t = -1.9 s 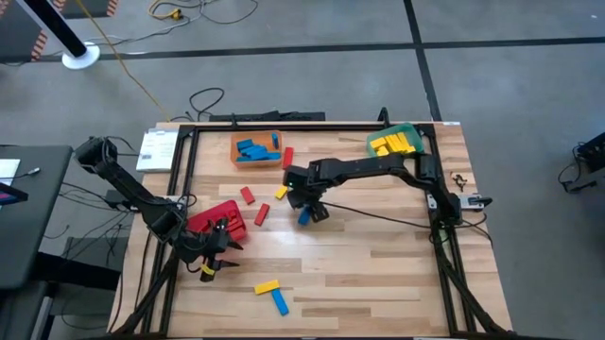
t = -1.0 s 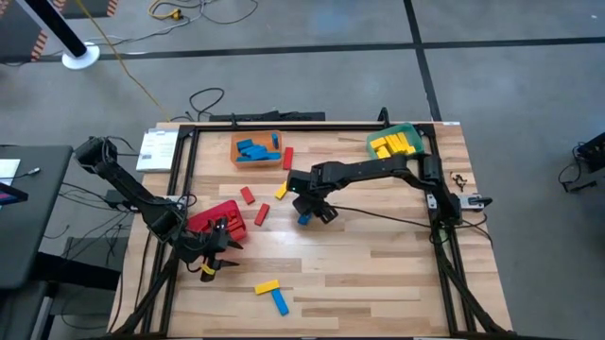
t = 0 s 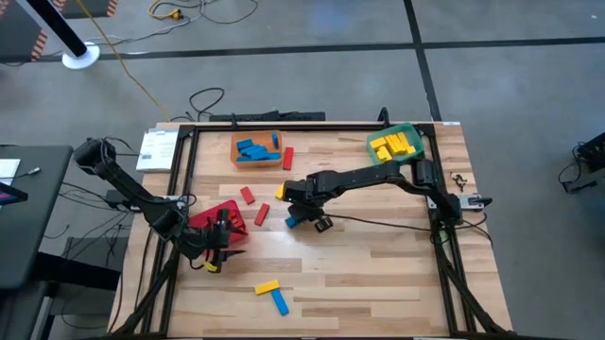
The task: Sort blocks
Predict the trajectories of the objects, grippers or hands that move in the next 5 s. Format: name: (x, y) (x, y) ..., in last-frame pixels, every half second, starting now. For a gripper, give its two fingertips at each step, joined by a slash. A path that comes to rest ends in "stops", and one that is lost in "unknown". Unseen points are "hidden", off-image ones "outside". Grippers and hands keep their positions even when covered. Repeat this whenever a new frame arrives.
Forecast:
blue block: (295, 219) (287, 220) (279, 222) (271, 223) (264, 195) (257, 167) (253, 151) (255, 152) stops
robot's left gripper: (248, 237)/(246, 252) (256, 219)/(255, 233) (263, 216)/(260, 228) (272, 221)/(270, 226) (272, 219)/(271, 222) (266, 180)/(267, 183) (253, 153)/(254, 156) (251, 146)/(254, 154) (256, 154)/(259, 166) (250, 201)/(249, 213) (248, 225)/(246, 238)
robot's right gripper: (308, 215)/(305, 210) (290, 217)/(287, 210) (282, 226)/(278, 218) (281, 226)/(277, 218) (281, 224)/(278, 216) (298, 207)/(298, 194) (301, 215)/(299, 202) (294, 214)/(292, 201) (281, 215)/(276, 202) (281, 216)/(277, 204) (285, 205)/(281, 193)

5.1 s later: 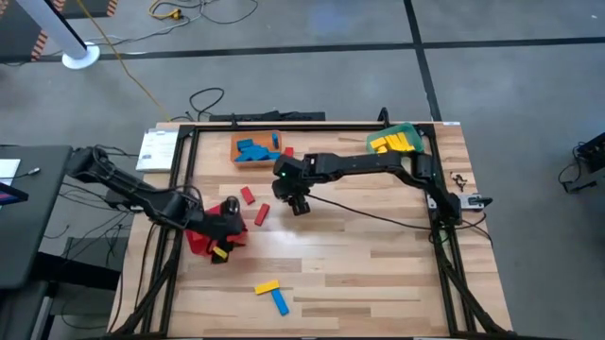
red block: (262, 214) (262, 214) (262, 214) (262, 215) (263, 216) (267, 225) (268, 236) (262, 238) (260, 236) (258, 235) (244, 228)
robot's left gripper: (248, 229)/(246, 242) (249, 246)/(246, 259) (250, 247)/(247, 260) (248, 254)/(245, 267) (248, 255)/(245, 268) (249, 252)/(246, 265) (259, 240)/(255, 253) (262, 231)/(259, 243) (260, 229)/(260, 236) (259, 236)/(258, 239) (244, 224)/(243, 227)
robot's right gripper: (284, 203)/(280, 191) (277, 209)/(273, 197) (267, 214)/(262, 202) (264, 218)/(260, 206) (269, 221)/(265, 210) (275, 229)/(273, 223) (273, 243)/(270, 237) (269, 244)/(265, 237) (266, 243)/(262, 236) (266, 241)/(263, 234) (279, 241)/(275, 230)

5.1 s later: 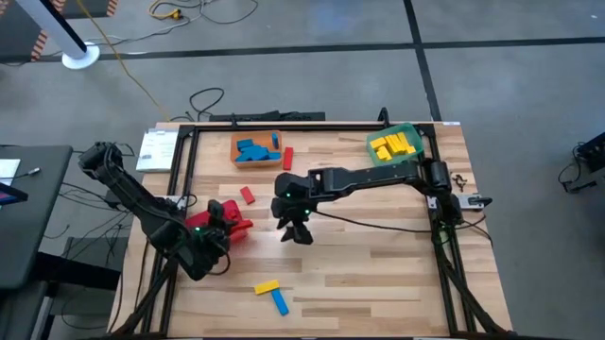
red block: (240, 227) hidden hidden hidden (197, 237) stops
blue block: (280, 301) (280, 301) (280, 301) (280, 301) (280, 301) (280, 301) (280, 301) (282, 301) (294, 295) hidden (300, 290)
robot's left gripper: (241, 224)/(240, 227) (216, 225)/(216, 228) (211, 222)/(211, 231) (219, 225)/(219, 237) (232, 261)/(228, 274) (233, 268)/(228, 281) stops
robot's right gripper: (281, 242)/(278, 230) (294, 273)/(286, 259) (293, 302)/(283, 287) (283, 315)/(275, 299) (287, 323)/(279, 307) (285, 324)/(276, 309) (285, 331)/(275, 317) (284, 320)/(276, 306) (298, 309)/(292, 294) (284, 300)/(277, 284) (276, 294)/(271, 279)

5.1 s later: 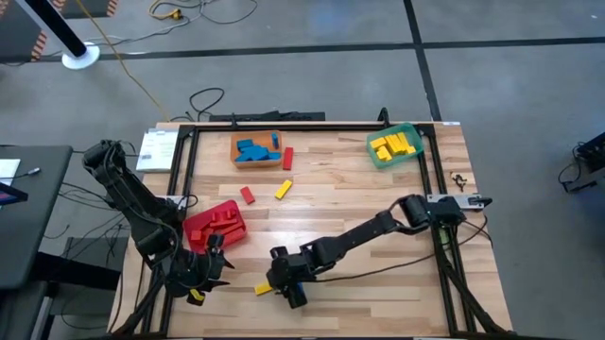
yellow block: (267, 287) (267, 288) (274, 279) hidden hidden hidden (386, 151) stops
robot's left gripper: (235, 270)/(230, 284) (235, 270)/(230, 284) (235, 270)/(231, 284) (238, 266)/(233, 279) (244, 256)/(241, 269) (249, 260)/(245, 273) (249, 261)/(246, 274) (252, 258)/(250, 271) (252, 258)/(250, 272) (253, 259)/(251, 273) (263, 245)/(261, 258)
robot's right gripper: (276, 296)/(271, 281) (276, 294)/(272, 279) (278, 281)/(277, 275) (304, 243)/(303, 235) (338, 180)/(339, 172) (371, 149)/(376, 143) (391, 151)/(396, 147) (396, 150)/(402, 147) (396, 149)/(403, 146) (391, 150)/(404, 145) (377, 153)/(390, 147)

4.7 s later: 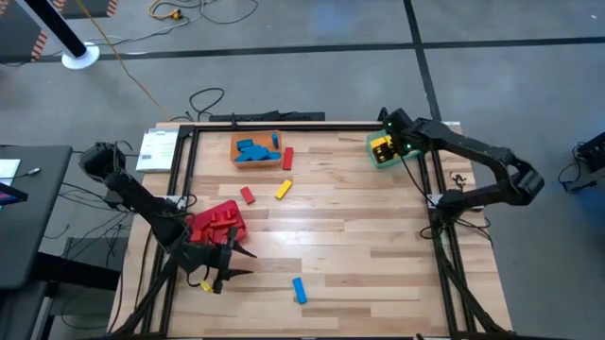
red bin: (215, 228) (215, 228) (215, 228) (215, 228) (215, 228) (214, 229) (211, 238) stops
robot's left gripper: (256, 259)/(253, 273) (267, 226)/(267, 238) (260, 200)/(261, 212) (253, 183)/(252, 194) (233, 170)/(234, 180) (225, 185)/(226, 195) (229, 207)/(228, 217) (236, 206)/(234, 216) (247, 187)/(241, 196) (251, 190)/(242, 200) (247, 192)/(243, 197)
robot's right gripper: (384, 152)/(398, 146) (372, 159)/(384, 152) (360, 184)/(370, 174) (354, 208)/(361, 195) (353, 215)/(359, 201) (352, 218)/(358, 203) stops

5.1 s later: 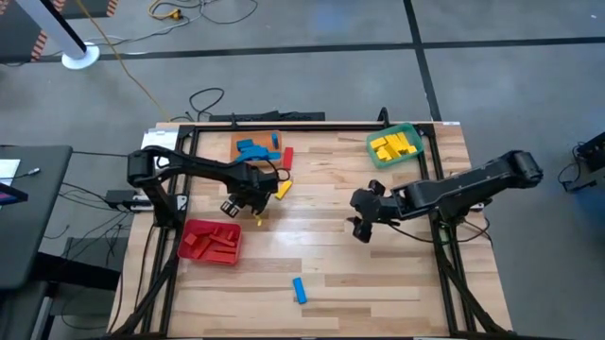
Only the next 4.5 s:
robot's left gripper: (247, 191)/(243, 196) (248, 185)/(244, 190) (237, 221)/(233, 228) (226, 244)/(223, 252) (216, 244)/(212, 254) (218, 244)/(213, 257) (239, 254)/(233, 269) (247, 259)/(239, 274) stops
robot's right gripper: (347, 219)/(352, 204) (347, 223)/(352, 208) (344, 236)/(347, 220) (330, 263)/(331, 246) (307, 291)/(309, 274) (296, 295)/(300, 277) (296, 290)/(302, 275) (296, 289)/(303, 274) (312, 280)/(315, 268) (312, 277)/(317, 261)

